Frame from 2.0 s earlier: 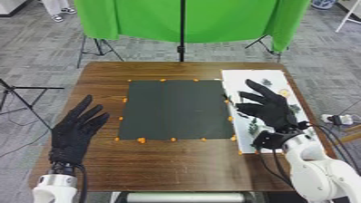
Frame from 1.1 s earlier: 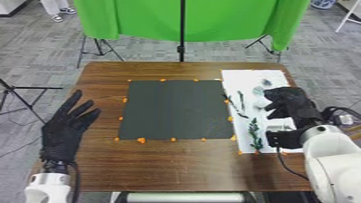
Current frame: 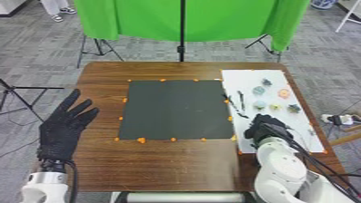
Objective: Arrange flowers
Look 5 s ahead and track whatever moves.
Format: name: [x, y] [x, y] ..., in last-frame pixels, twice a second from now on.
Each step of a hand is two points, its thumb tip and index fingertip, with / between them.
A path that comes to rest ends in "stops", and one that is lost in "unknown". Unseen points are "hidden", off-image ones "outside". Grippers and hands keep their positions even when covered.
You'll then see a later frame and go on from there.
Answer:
green leafy sprig: [255, 135] [255, 135] [248, 119] hidden hidden hidden hidden hidden [144, 120] stops
left black-gloved robot hand: [90, 117]/[98, 109] [89, 117]/[96, 110] [86, 114]/[93, 107] [85, 109]/[92, 102] [94, 97]/[104, 88] [96, 86]/[107, 77] [94, 83]/[104, 74] [90, 89]/[100, 80] [96, 89]/[106, 81] [96, 89]/[107, 80] [91, 97]/[101, 88]
right black-gloved robot hand: [245, 135]/[253, 123] [246, 135]/[252, 126] [240, 113]/[247, 105] [177, 99]/[180, 90] [142, 109]/[144, 100] [142, 113]/[142, 104] [140, 109]/[139, 100] [142, 109]/[141, 101] [146, 122]/[147, 112] [141, 128]/[142, 115] [166, 114]/[164, 101]

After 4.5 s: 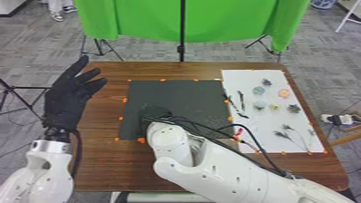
branched stem with olive buds: [294, 137] hidden hidden hidden hidden [294, 137] [294, 138] [276, 130] [230, 113] [190, 109] [175, 114]
left black-gloved robot hand: [96, 89]/[107, 80] [91, 97]/[101, 88] [86, 105]/[95, 97] [83, 110]/[92, 102] [84, 112]/[93, 104] [85, 113]/[93, 105] [85, 113]/[93, 105] [85, 113]/[93, 105] [83, 112]/[91, 105] [84, 111]/[92, 104] [86, 110]/[94, 102]
right black-gloved robot hand: [141, 128]/[142, 115] [166, 114]/[164, 101] [192, 101]/[186, 87] [223, 100]/[220, 87] [263, 117]/[270, 109] [290, 135]/[300, 128] [296, 143]/[298, 137] [280, 132]/[281, 127] [233, 114]/[236, 107] [192, 108]/[196, 100] [175, 113]/[177, 104]

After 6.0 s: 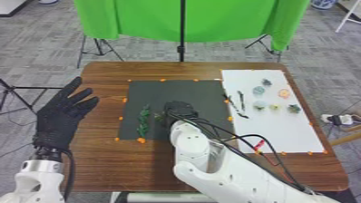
right black-gloved robot hand: [166, 123]/[166, 112] [169, 103]/[177, 91] [218, 86]/[229, 79] [223, 97]/[230, 90] [227, 103]/[232, 96] [231, 102]/[234, 95] [234, 104]/[238, 97] [237, 105]/[242, 99] [234, 104]/[240, 98] [232, 104]/[232, 94] [234, 105]/[239, 98]

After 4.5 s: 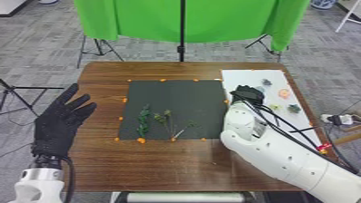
dark forked twig: hidden hidden [238, 97] [208, 112] [201, 122] stops
right black-gloved robot hand: [232, 104]/[232, 94] [234, 105]/[239, 98] [232, 94]/[238, 87] [210, 111]/[213, 102] [202, 124]/[206, 114] [201, 123]/[207, 114] [205, 121]/[214, 110] [223, 119]/[232, 106] [242, 116]/[249, 103] [245, 113]/[252, 99] [227, 106]/[233, 95]

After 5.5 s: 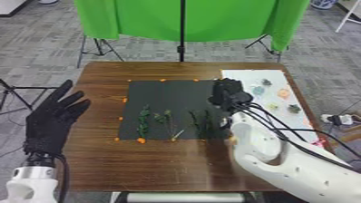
left black-gloved robot hand: [82, 109]/[90, 101] [86, 95]/[95, 86] [90, 80]/[100, 71] [92, 74]/[103, 66] [83, 82]/[92, 73] [82, 102]/[91, 93] [84, 108]/[92, 99] stops
right black-gloved robot hand: [209, 100]/[214, 92] [173, 106]/[175, 97] [137, 111]/[135, 102] [124, 115]/[121, 103] [125, 111]/[122, 95] [151, 111]/[149, 95] [218, 91]/[218, 79] [261, 102]/[263, 92] [270, 110]/[273, 100] [270, 109]/[273, 101] [243, 97]/[246, 88]

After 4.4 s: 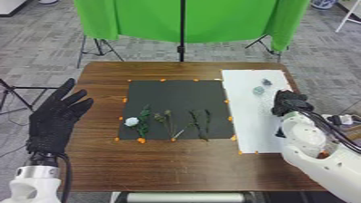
left black-gloved robot hand: [84, 108]/[93, 100] [84, 108]/[92, 100] [85, 103]/[94, 94] [88, 97]/[98, 88] [92, 91]/[102, 83] [96, 86]/[106, 77] [88, 98]/[98, 89] [86, 105]/[94, 96] [86, 109]/[95, 100] stops
right black-gloved robot hand: [272, 112]/[276, 103] [259, 100]/[262, 91] [181, 84]/[182, 74] [168, 87]/[167, 77] [155, 90]/[153, 80] [142, 94]/[139, 83] [144, 85]/[138, 72] [194, 68]/[192, 51] [263, 82]/[266, 68] [278, 104]/[283, 93] [288, 112]/[293, 104]

